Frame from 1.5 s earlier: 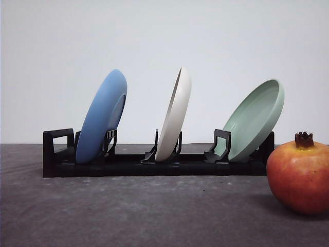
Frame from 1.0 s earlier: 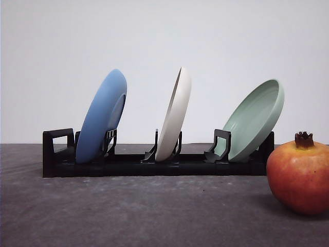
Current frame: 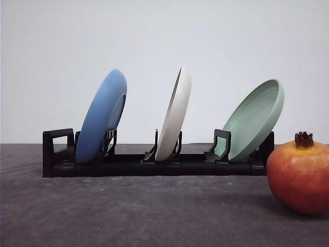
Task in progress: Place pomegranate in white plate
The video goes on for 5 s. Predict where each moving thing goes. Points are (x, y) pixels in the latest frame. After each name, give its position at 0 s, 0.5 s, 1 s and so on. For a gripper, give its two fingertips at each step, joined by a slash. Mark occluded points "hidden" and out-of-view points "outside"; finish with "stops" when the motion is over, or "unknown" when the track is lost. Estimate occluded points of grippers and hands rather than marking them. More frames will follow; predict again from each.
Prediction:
white plate: (174, 114) (174, 114) (174, 114) (174, 114) (174, 114) (174, 114) (170, 89) (166, 56) (136, 16) (99, 25) (104, 110)
left gripper: outside outside (70, 22)/(103, 0) (137, 51)/(174, 20) (168, 84)/(206, 61) (180, 90)/(197, 85) outside outside outside outside (162, 95)/(170, 109)

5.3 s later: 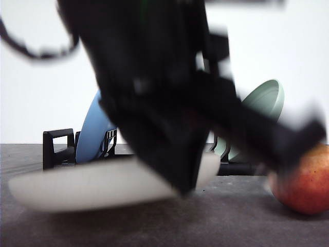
white plate: (114, 182) (112, 205) (111, 210) stops
red pomegranate: (305, 177) (305, 177) (305, 177) (305, 177) (306, 177) (307, 177) (293, 146) (236, 120) (150, 142) (129, 179) (146, 182)
left gripper: (177, 180)/(186, 196) (155, 193)/(181, 239) outside outside outside outside outside outside outside outside outside
right gripper: outside outside outside (280, 107)/(328, 105) (276, 147)/(328, 143) (276, 183)/(328, 174) (264, 156)/(319, 148) (204, 130)/(267, 125) (113, 156)/(182, 150) (89, 200)/(163, 185) (83, 198)/(170, 182)

